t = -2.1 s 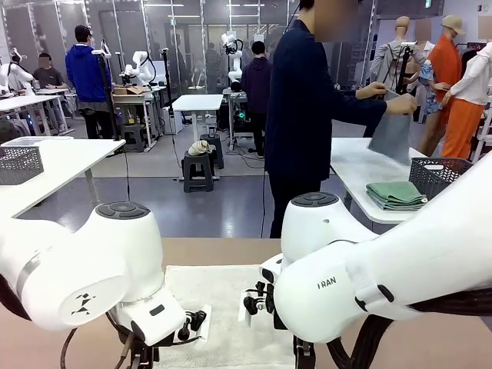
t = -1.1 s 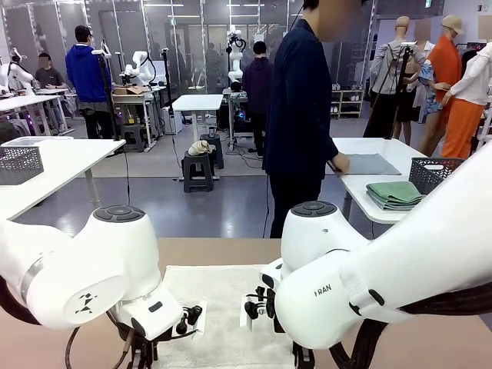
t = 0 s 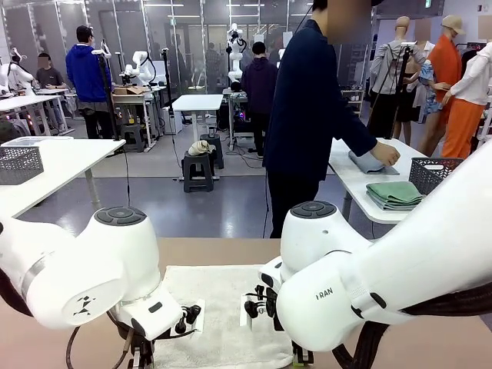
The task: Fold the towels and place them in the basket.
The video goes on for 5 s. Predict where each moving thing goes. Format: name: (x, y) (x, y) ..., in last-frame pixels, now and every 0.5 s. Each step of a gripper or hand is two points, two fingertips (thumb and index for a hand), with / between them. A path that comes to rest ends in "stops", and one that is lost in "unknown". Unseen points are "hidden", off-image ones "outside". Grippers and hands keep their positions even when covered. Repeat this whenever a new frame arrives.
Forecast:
white towel: (224, 317) (224, 317) (223, 317) (223, 317) (223, 317) (223, 317) (224, 317) (224, 313) (223, 302) (223, 298) (223, 298)
hand on the left: (395, 158)/(395, 164) (400, 165)/(398, 171) (397, 170)/(397, 176) (364, 162)/(363, 169) (336, 175)/(332, 183) (315, 190)/(309, 197) (313, 189)/(307, 197) (305, 188)/(298, 196) (304, 184)/(296, 192) outside (371, 159)/(369, 167)
hand on the right: outside outside outside (357, 148)/(362, 152) (356, 144)/(363, 147) (357, 140)/(366, 141) (363, 139)/(372, 141) (369, 151)/(377, 154) (364, 159)/(372, 162) (351, 146)/(357, 149) outside
robot's left gripper: outside outside (148, 343)/(148, 342) (147, 355)/(150, 338) outside/(155, 357) outside/(156, 365) outside (153, 367)/(153, 367) (143, 328)/(144, 327) (141, 320)/(141, 319) (142, 317)/(142, 316)
robot's right gripper: (297, 362)/(297, 366) (296, 364)/(297, 365) (295, 357)/(295, 358) (295, 357)/(295, 358) (295, 360)/(295, 362) (295, 361)/(295, 362) (295, 362)/(295, 364) (293, 361)/(293, 362) (292, 329)/(292, 330) (288, 315)/(288, 316) (288, 314)/(288, 315)

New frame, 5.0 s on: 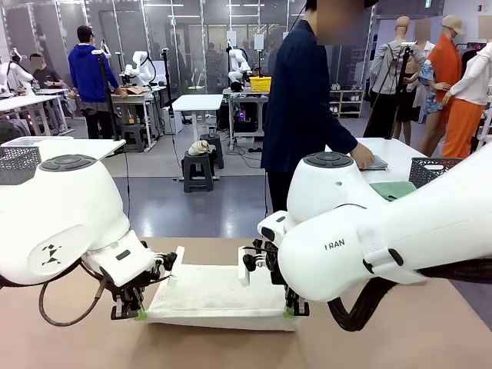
white towel: (223, 298) (223, 295) (223, 289) stops
gray towel: (367, 162) (364, 162) hidden hidden hidden hidden (397, 186) stops
hand on the left: (371, 159)/(369, 167) (372, 158)/(371, 165) outside outside outside outside (410, 190)/(415, 197) (389, 199)/(392, 205) (323, 204)/(320, 210) outside outside
robot's left gripper: (142, 317)/(142, 316) (157, 289)/(157, 288) (166, 270)/(166, 269) (167, 270)/(167, 269) (170, 271)/(171, 267) (167, 268)/(171, 257) (150, 238)/(156, 228) (92, 224)/(98, 214) (74, 239)/(79, 228) (78, 238)/(83, 227) (72, 236)/(78, 225)
robot's right gripper: (288, 314)/(288, 315) (288, 290)/(288, 291) (284, 266)/(284, 267) (278, 267)/(278, 268) (279, 264)/(279, 271) (279, 255)/(280, 271) (286, 233)/(287, 248) (310, 213)/(301, 217) (311, 222)/(286, 213) (290, 233)/(267, 220) (291, 233)/(267, 221)

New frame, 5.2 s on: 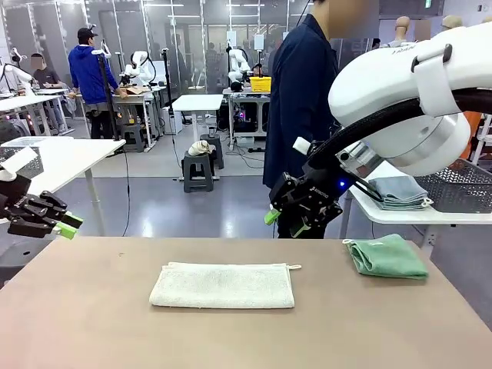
gray towel: (397, 187) (397, 187) (397, 187) (397, 187) (397, 187) hidden hidden hidden hidden (400, 123) (381, 139)
stack of green and gray towels: (396, 196) (396, 196) (396, 196) (396, 196) (396, 196) (396, 193) (395, 190) (396, 175) (398, 151) (401, 128) (381, 144)
dark gray plastic basket: (455, 185) (455, 185) hidden hidden (375, 155) stops
hand on the left: outside (311, 231)/(305, 239) outside outside outside outside (400, 193)/(403, 201) (402, 174)/(405, 181) (406, 142)/(409, 150) (410, 110)/(414, 118) (387, 133)/(385, 141)
robot's right gripper: (291, 233)/(267, 221) (291, 233)/(268, 221) (297, 251)/(275, 239) (287, 273)/(267, 260) (295, 282)/(276, 271) (300, 283)/(280, 273) (297, 282)/(277, 273) (296, 285)/(275, 277) (290, 286)/(274, 280) (291, 287)/(277, 282) (291, 287)/(278, 283)

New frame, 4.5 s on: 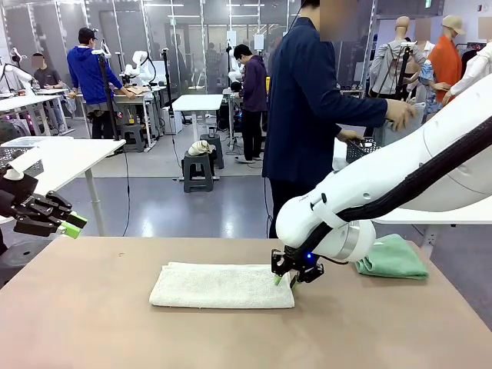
white towel: (222, 286) (222, 286) (222, 286) (224, 286) (224, 284) (216, 281) (200, 280) (195, 282) (189, 284) (187, 284) (184, 284)
gray towel: (400, 123) (381, 139) hidden hidden hidden hidden hidden hidden hidden hidden hidden
stack of green and gray towels: (401, 128) (381, 144) hidden hidden hidden hidden hidden hidden hidden hidden hidden
dark gray plastic basket: (375, 155) (375, 155) (375, 155) (377, 155) (381, 155) (384, 155) hidden hidden (385, 156) stops
hand on the left: (410, 110)/(414, 118) (387, 133)/(385, 141) (384, 150)/(384, 157) (377, 144)/(377, 151) (365, 138)/(363, 146) outside (305, 217)/(299, 224) outside outside outside outside
hand on the right: (354, 141)/(363, 139) (345, 141)/(354, 141) (343, 141)/(351, 141) outside outside (361, 139)/(372, 138) outside outside outside outside outside
robot's right gripper: (291, 287)/(277, 282) (291, 287)/(278, 283) (286, 287)/(286, 287) (287, 287)/(286, 287) (288, 274)/(288, 274) (262, 247)/(262, 247) (200, 238)/(200, 238) (162, 250)/(161, 250) (162, 269)/(161, 269) (168, 275)/(160, 276) (176, 263)/(160, 264)

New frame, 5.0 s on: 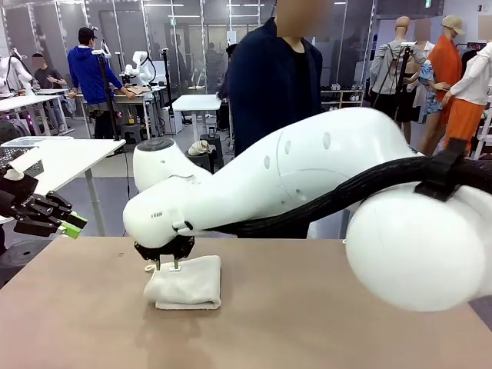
hand on the left: outside (180, 209)/(177, 217) outside outside outside outside outside outside (224, 205)/(220, 214) stops
hand on the right: outside (291, 200)/(294, 205) (289, 208)/(293, 215) (298, 211)/(301, 218) (306, 213)/(309, 221) (311, 214)/(314, 222) outside outside outside outside outside
robot's right gripper: (176, 263)/(160, 264) (207, 248)/(190, 247) (216, 252)/(199, 251) (214, 251)/(197, 250) (214, 251)/(197, 250) (229, 269)/(205, 267) (229, 277)/(207, 273) (228, 275)/(207, 270) (222, 279)/(205, 274) (214, 278)/(211, 277) (214, 279)/(212, 278)

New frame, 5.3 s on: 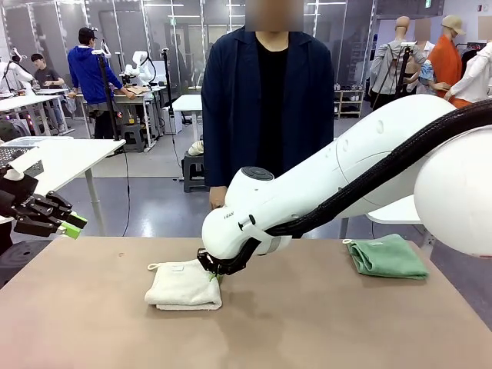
white towel: (186, 284) (190, 284) (249, 258) (316, 235) (356, 224) (367, 223) (368, 225) (367, 236) (378, 244) (388, 251) (393, 255)
hand on the left: (224, 205)/(221, 214) (225, 205)/(221, 214) (230, 208)/(227, 217) (230, 207)/(227, 216) (233, 207)/(230, 216) (240, 208)/(237, 217) (247, 209)/(245, 218) (246, 209)/(244, 218) (240, 209)/(237, 218) (242, 208)/(239, 218) (252, 208)/(249, 217)
hand on the right: outside outside (305, 211)/(306, 217) (305, 209)/(307, 216) (306, 208)/(309, 216) (313, 208)/(315, 216) (320, 208)/(322, 215) (318, 208)/(321, 215) (312, 209)/(315, 215) (314, 210)/(316, 217) (321, 211)/(323, 218)
robot's right gripper: (214, 279)/(212, 278) (216, 275)/(215, 274) (266, 233)/(265, 232) (331, 205)/(329, 205) (365, 198)/(363, 198) (372, 197)/(370, 197) (371, 198)/(370, 198) (371, 214)/(369, 213) (395, 220)/(394, 220) (414, 238)/(412, 238) (420, 240)/(404, 235)

